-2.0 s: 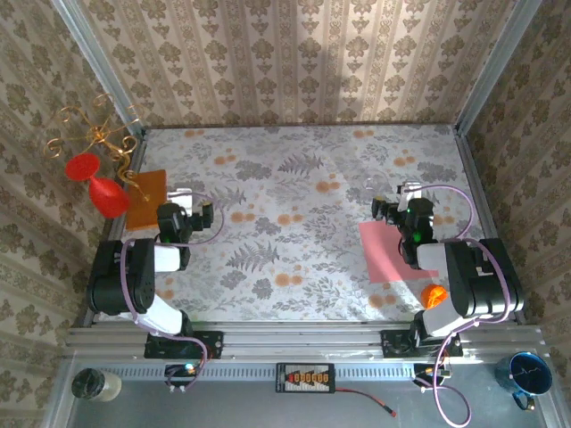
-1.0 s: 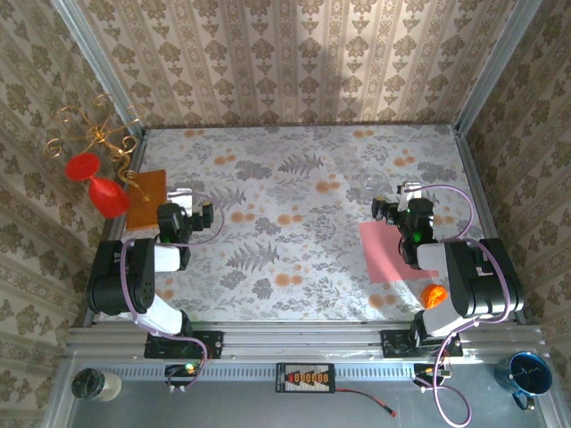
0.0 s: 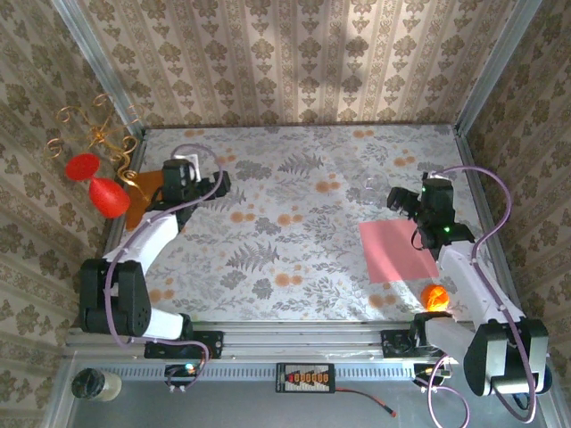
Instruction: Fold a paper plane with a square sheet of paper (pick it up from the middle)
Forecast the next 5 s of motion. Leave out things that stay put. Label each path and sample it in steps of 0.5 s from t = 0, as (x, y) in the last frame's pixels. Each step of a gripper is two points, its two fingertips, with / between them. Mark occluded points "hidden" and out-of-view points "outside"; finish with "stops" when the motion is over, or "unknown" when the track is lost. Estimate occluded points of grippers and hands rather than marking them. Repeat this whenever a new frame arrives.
pink square paper sheet: (397, 250) (397, 250) (393, 250) (369, 248) (332, 242) (317, 239) (316, 238) (302, 239) (296, 241) stops
robot's left gripper: (195, 182)/(224, 177) (252, 197)/(277, 195) (256, 201)/(281, 198) (240, 205)/(265, 199) (221, 208)/(246, 199) (233, 213)/(258, 205) (243, 210)/(268, 203) (246, 215)/(271, 209) (262, 221)/(290, 222) (286, 229)/(313, 238) (286, 232)/(311, 242)
robot's right gripper: (399, 192)/(429, 202) (384, 231)/(400, 239) (372, 242)/(383, 248) (339, 242)/(351, 247) (279, 225)/(290, 230) (315, 206)/(329, 212) (317, 221)/(334, 224) (307, 220)/(321, 229) (324, 209)/(343, 223) (352, 205)/(377, 222) (356, 207)/(380, 223)

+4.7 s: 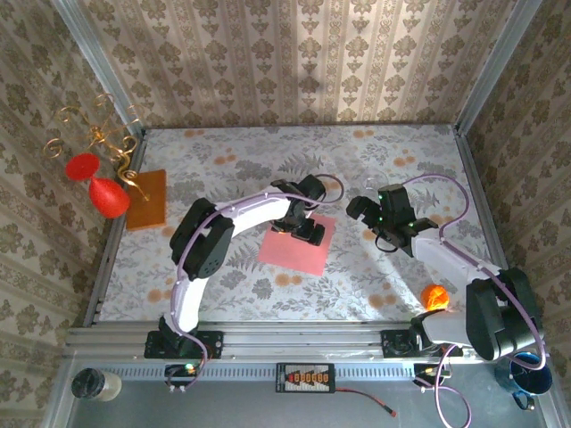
pink square paper sheet: (297, 242) (297, 241) (297, 241) (298, 229) (304, 211) (298, 227) (294, 233) stops
robot's left gripper: (287, 231)/(313, 241) (287, 233)/(311, 242) (289, 233)/(310, 241) (283, 222)/(290, 222) (299, 207)/(303, 206) (292, 226)/(295, 226) (287, 231)/(289, 231) (282, 233)/(287, 232) (273, 242)/(285, 238) (273, 242)/(282, 240) (273, 242)/(281, 241)
robot's right gripper: (355, 207)/(380, 223) (356, 207)/(381, 223) (358, 209)/(382, 225) (359, 209)/(382, 225) (347, 204)/(367, 219) (321, 221)/(328, 225) (302, 228)/(304, 229) (303, 232)/(304, 232) (303, 231)/(304, 232) (305, 219)/(310, 222) (311, 215)/(315, 217)

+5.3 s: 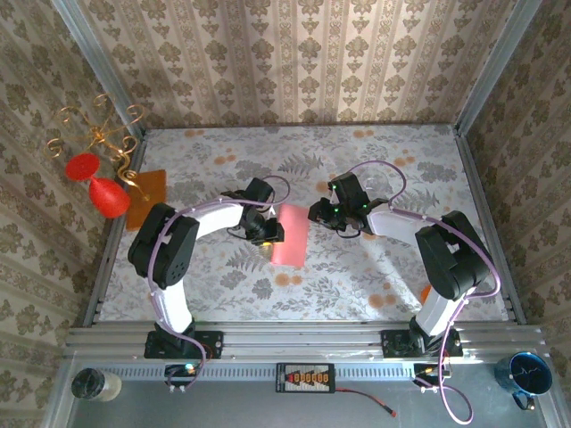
robot's left gripper: (273, 243)/(281, 241) (273, 243)/(282, 243) (273, 243)/(282, 243) (273, 244)/(283, 243) (273, 244)/(283, 244) (273, 244)/(282, 244) (273, 244)/(282, 244) (272, 245)/(282, 244) (267, 239)/(280, 238) (292, 234)/(292, 234) (295, 239)/(295, 239)
robot's right gripper: (311, 215)/(316, 217) (312, 215)/(317, 218) (313, 218)/(318, 220) (313, 218)/(318, 220) (313, 219)/(317, 221) (307, 225)/(310, 227) (302, 231)/(305, 233) (301, 238)/(304, 239) (305, 238)/(307, 239) stops

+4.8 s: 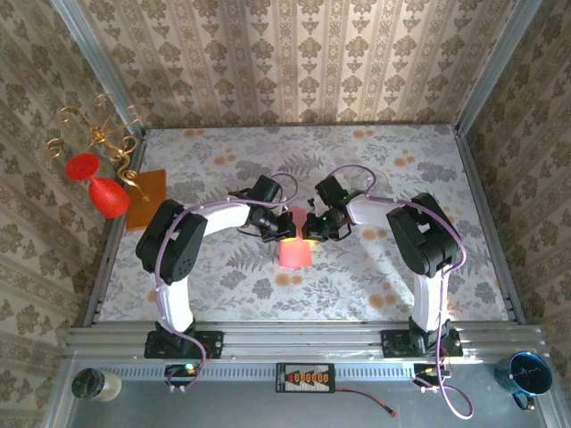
robot's left gripper: (295, 237)/(295, 237) (291, 239)/(291, 239) (262, 234)/(262, 234) (294, 231)/(294, 231) (264, 222)/(264, 222) (294, 223)/(294, 223) (271, 212)/(271, 212) (290, 211)/(290, 211) (275, 210)/(275, 210) (284, 214)/(284, 214) (291, 242)/(291, 242)

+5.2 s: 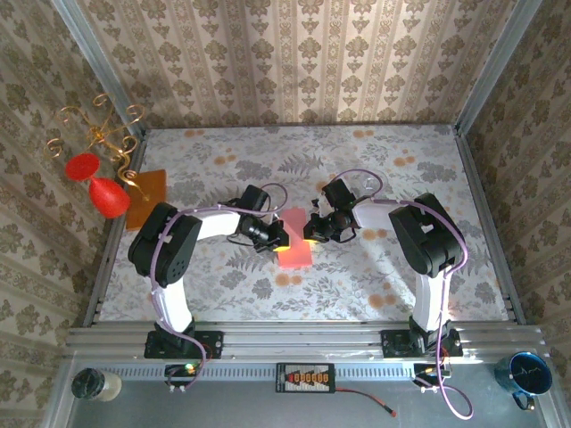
robot's left gripper: (289, 246)/(289, 246) (268, 248)/(268, 248) (291, 254)/(291, 254) (271, 259)/(271, 259) (284, 260)/(284, 260) (273, 266)/(273, 266) (272, 246)/(276, 245) (282, 226)/(288, 222) (286, 223)/(293, 219) (284, 226)/(289, 223) (284, 225)/(289, 222)
robot's right gripper: (308, 242)/(309, 242) (308, 242)/(309, 242) (308, 242)/(309, 242) (308, 242)/(309, 242) (308, 242)/(309, 242) (308, 242)/(309, 242) (307, 238)/(308, 238) (314, 231)/(321, 233) (320, 226)/(327, 229) (320, 239)/(327, 242) (313, 251)/(318, 253)

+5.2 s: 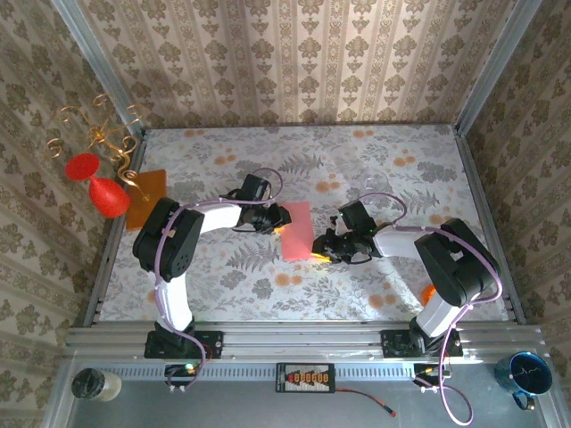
robot's left gripper: (284, 226)/(289, 223) (284, 226)/(289, 223) (284, 226)/(290, 223) (284, 226)/(290, 223) (286, 221)/(291, 219) (290, 222)/(294, 220) (291, 221)/(295, 219) (285, 214)/(289, 211) (289, 217)/(291, 216) stops
robot's right gripper: (313, 251)/(317, 254) (315, 253)/(320, 255) (313, 252)/(318, 254) (313, 249)/(316, 251) (317, 253)/(318, 253) (312, 246)/(312, 246) (299, 232)/(299, 232) (302, 239)/(303, 239) (297, 233)/(297, 234) stops

